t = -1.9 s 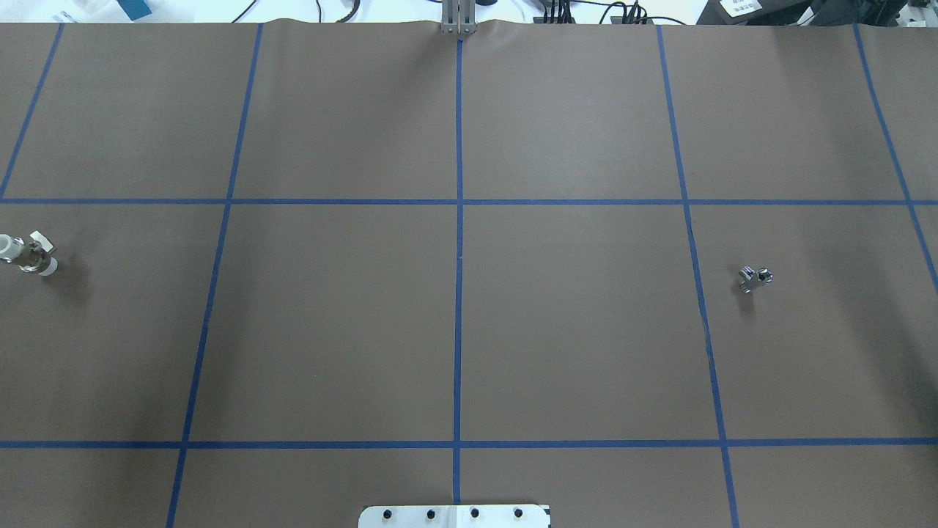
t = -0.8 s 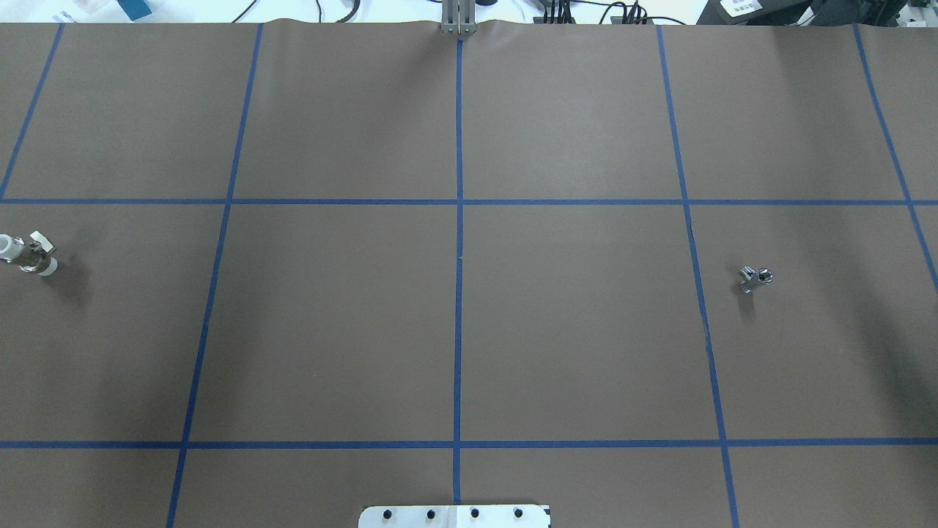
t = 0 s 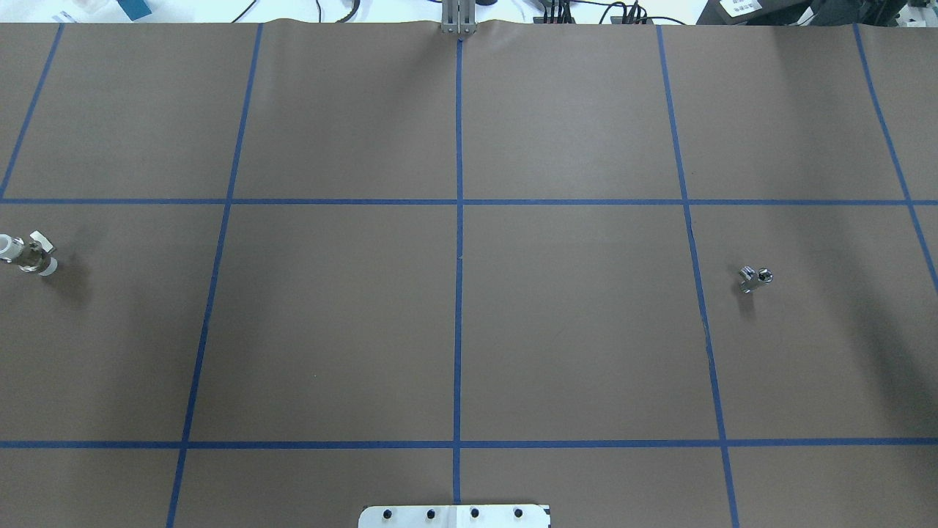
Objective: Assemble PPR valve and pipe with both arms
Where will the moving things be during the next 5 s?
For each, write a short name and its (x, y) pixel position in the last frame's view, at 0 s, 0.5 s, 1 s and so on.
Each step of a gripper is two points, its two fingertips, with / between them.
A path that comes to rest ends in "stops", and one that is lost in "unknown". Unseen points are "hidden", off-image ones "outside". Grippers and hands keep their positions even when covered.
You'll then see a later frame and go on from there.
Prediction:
white PPR valve: (28, 255) (28, 255) (28, 255) (28, 255) (28, 255) (28, 255) (28, 255) (28, 255) (49, 239) (123, 208) (266, 205)
robot's left gripper: outside outside outside/(19, 248) outside/(32, 260) (0, 243)/(46, 261) (10, 241)/(51, 258) (9, 243)/(50, 260) (20, 248)/(47, 259) (37, 238)/(58, 247) (122, 194)/(145, 199) (260, 199)/(287, 198)

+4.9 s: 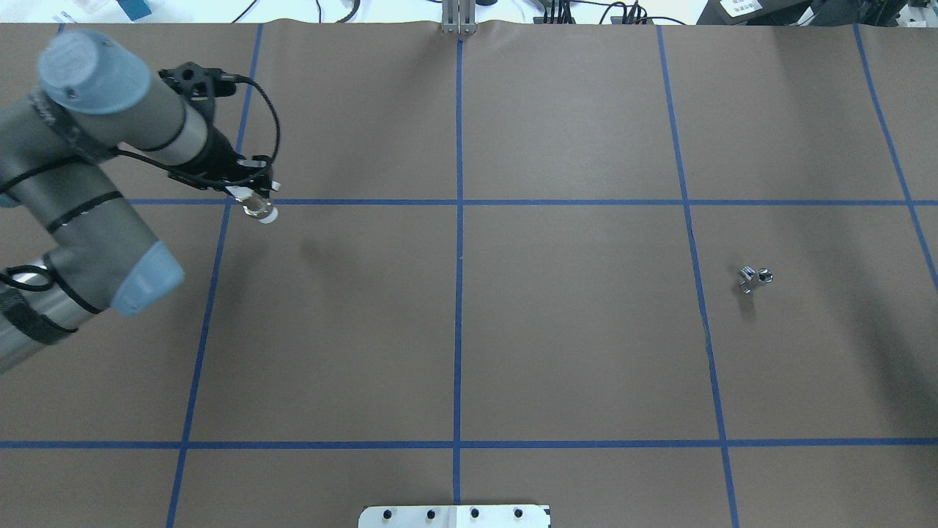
white PPR valve: (251, 201) (373, 227) (463, 234) (459, 238) (457, 239) (459, 243) stops
robot's left gripper: (244, 196)/(270, 195) (368, 229)/(395, 222) (450, 234)/(476, 224) (447, 237)/(473, 229) (446, 238)/(471, 231) (448, 242)/(473, 235) (449, 248)/(475, 241) (443, 248)/(483, 239) (428, 233)/(485, 226) (305, 211)/(368, 218) (114, 155)/(174, 183)
robot's right gripper: outside outside outside outside outside outside outside outside outside (937, 185)/outside (857, 192)/(910, 188)

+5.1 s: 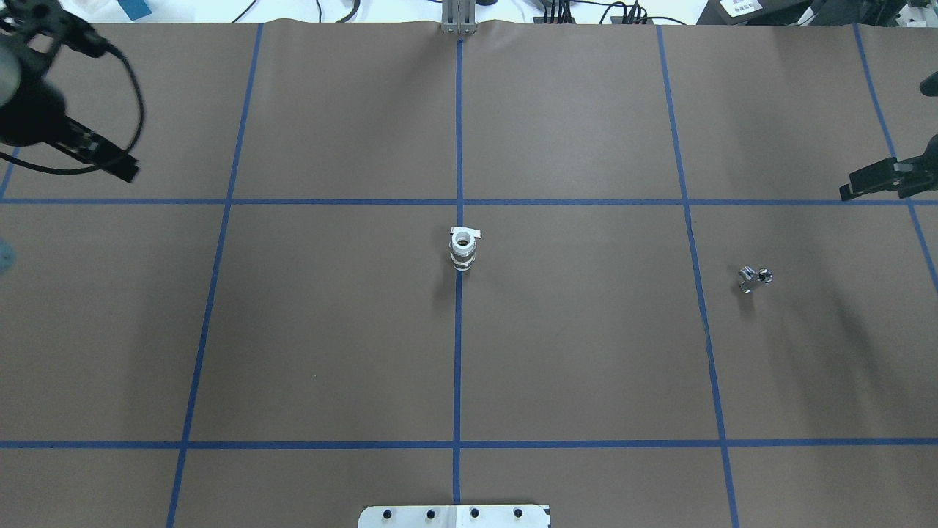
small chrome pipe fitting: (753, 277) (753, 277) (753, 277) (753, 277) (753, 277) (753, 277) (753, 277) (742, 259) (724, 233) (697, 209) (634, 191)
robot's left gripper: (80, 147)/(139, 177) outside outside outside outside outside outside outside outside outside outside
robot's right gripper: (844, 196)/(897, 193) (777, 235)/(829, 228) (745, 284)/(793, 268) (744, 296)/(788, 278) (737, 289)/(772, 275) (743, 289)/(770, 278) (744, 287)/(765, 278) (745, 282)/(759, 276) (737, 261)/(752, 256) (694, 211)/(710, 207) (637, 176)/(656, 176)

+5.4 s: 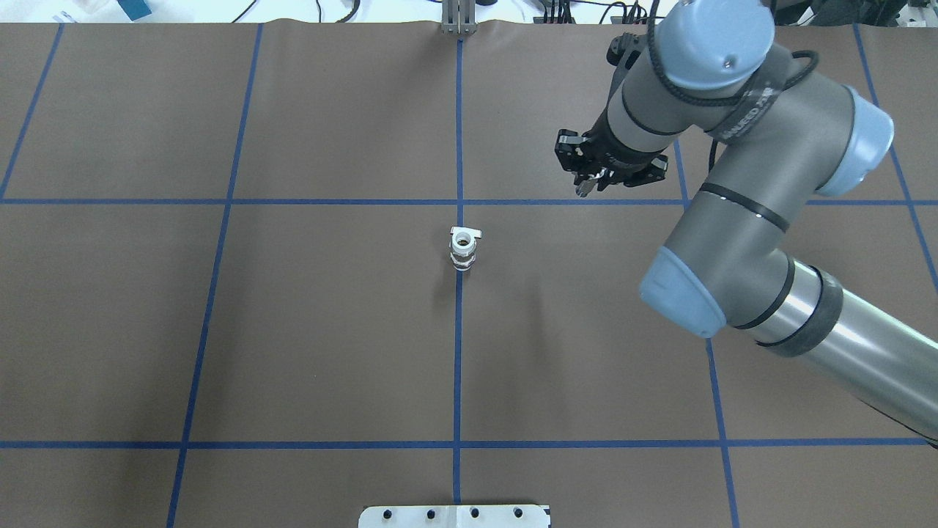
robot's right gripper: (576, 180)/(595, 185) (491, 190)/(508, 199) (459, 212)/(475, 221) (453, 223)/(469, 232) stops

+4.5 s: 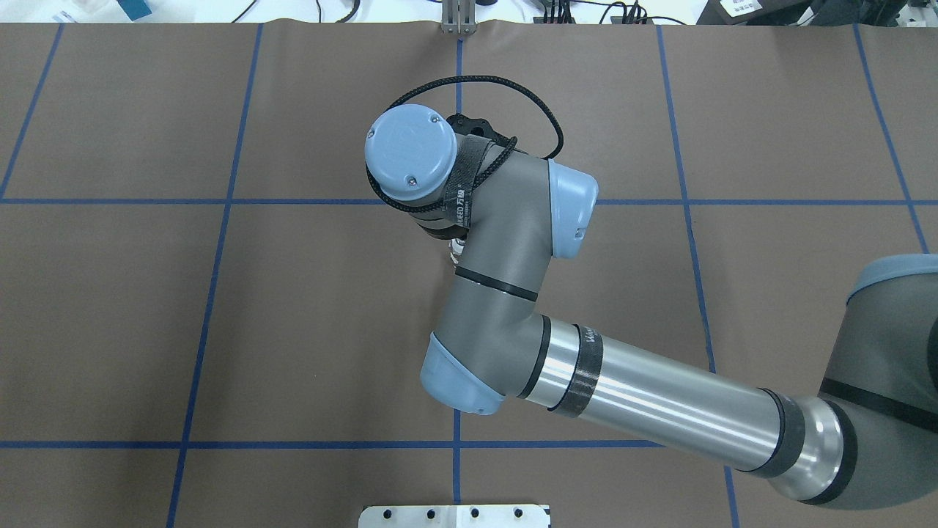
robot's right gripper: (453, 228)/(469, 237) (453, 227)/(473, 237) (437, 211)/(486, 233) (467, 141)/(526, 162) (615, 59)/(680, 70) (790, 72)/(855, 66) outside outside outside stops

